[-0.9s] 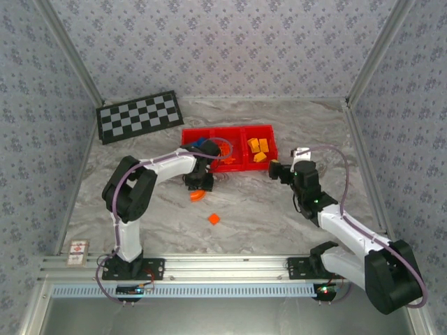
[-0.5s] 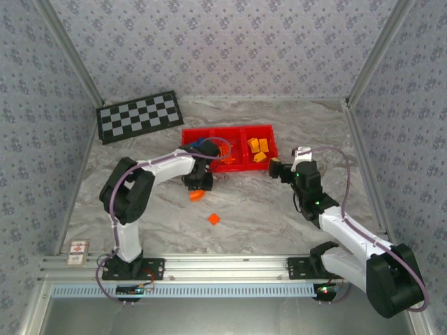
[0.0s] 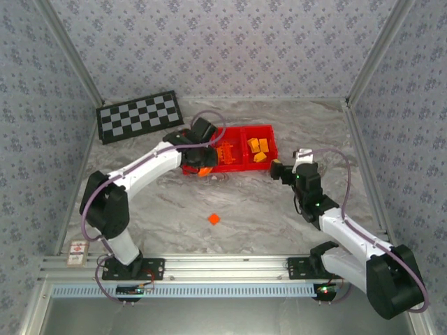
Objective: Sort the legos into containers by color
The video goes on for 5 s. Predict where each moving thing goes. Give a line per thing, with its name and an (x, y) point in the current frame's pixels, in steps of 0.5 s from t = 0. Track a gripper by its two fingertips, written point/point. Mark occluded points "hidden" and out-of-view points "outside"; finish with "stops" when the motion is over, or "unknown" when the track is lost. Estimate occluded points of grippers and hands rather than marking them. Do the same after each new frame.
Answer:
curved orange lego: (205, 170) (228, 149) (231, 147) (228, 151) (224, 150) stops
robot's left gripper: (204, 162)/(212, 161) (226, 142)/(233, 140) (231, 139)/(238, 137) (228, 136)/(241, 133) (216, 139)/(236, 137) (196, 171)/(220, 175) (204, 200)/(223, 213) (204, 212)/(219, 225) (205, 217)/(217, 227) (208, 219)/(216, 226) (204, 210)/(210, 214)

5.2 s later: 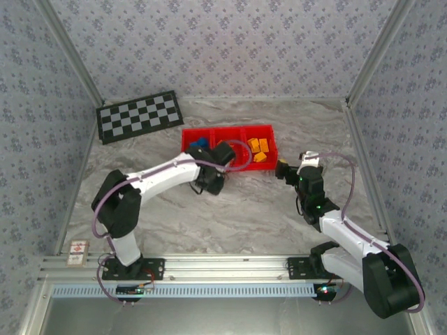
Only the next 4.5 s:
robot's left gripper: (207, 186)/(214, 189) (222, 142)/(229, 145) (224, 138)/(233, 140) (223, 139)/(234, 140) (191, 129)/(215, 131) (127, 161)/(154, 156) (107, 182)/(132, 172) (123, 158)/(147, 154) (129, 166)/(152, 163) (128, 164)/(152, 162)
robot's right gripper: (283, 160)/(308, 164) (284, 160)/(309, 164) (285, 160)/(309, 164) (285, 161)/(309, 164) (286, 161)/(310, 165) (297, 159)/(322, 165) (305, 170)/(330, 175) (302, 160)/(326, 163) stops

